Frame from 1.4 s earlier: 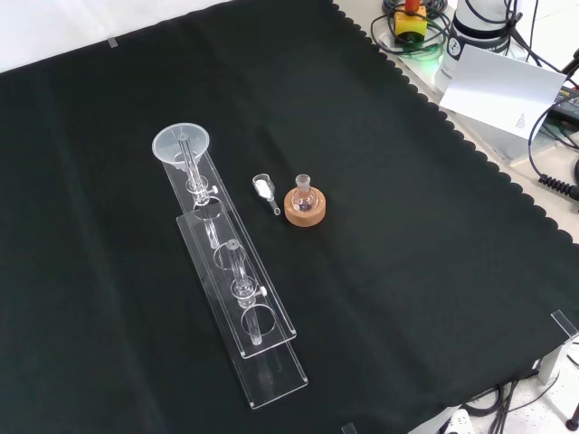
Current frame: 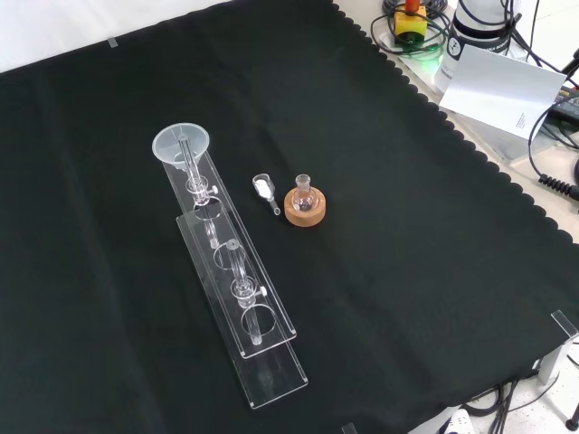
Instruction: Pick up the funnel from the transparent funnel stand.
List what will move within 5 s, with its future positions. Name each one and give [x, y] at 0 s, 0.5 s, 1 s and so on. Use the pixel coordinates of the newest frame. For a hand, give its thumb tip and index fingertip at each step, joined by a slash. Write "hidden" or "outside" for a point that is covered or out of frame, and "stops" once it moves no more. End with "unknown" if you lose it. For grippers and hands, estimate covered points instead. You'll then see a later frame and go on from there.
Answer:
white five-fingered robot hand: outside outside [230, 6]/[152, 0] [221, 55]/[140, 49] [217, 93]/[133, 89] [222, 116]/[136, 118] [227, 138]/[138, 146] [229, 152]/[140, 162] [228, 156]/[137, 165] [222, 152]/[140, 164] [220, 147]/[142, 155]

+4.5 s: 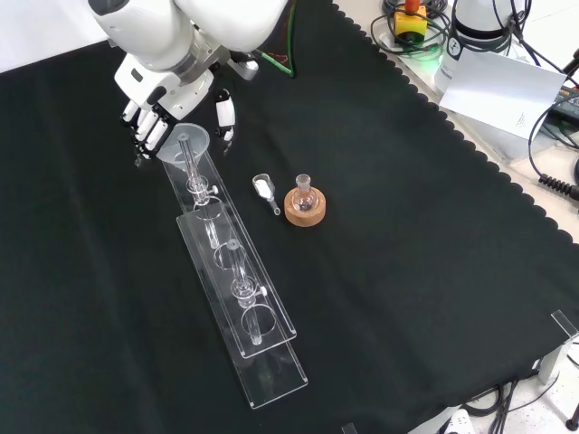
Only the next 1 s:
translucent plastic funnel: [183, 150] [185, 145] [182, 127]
white five-fingered robot hand: [222, 152]/[140, 164] [220, 147]/[142, 155] [217, 131]/[138, 135]

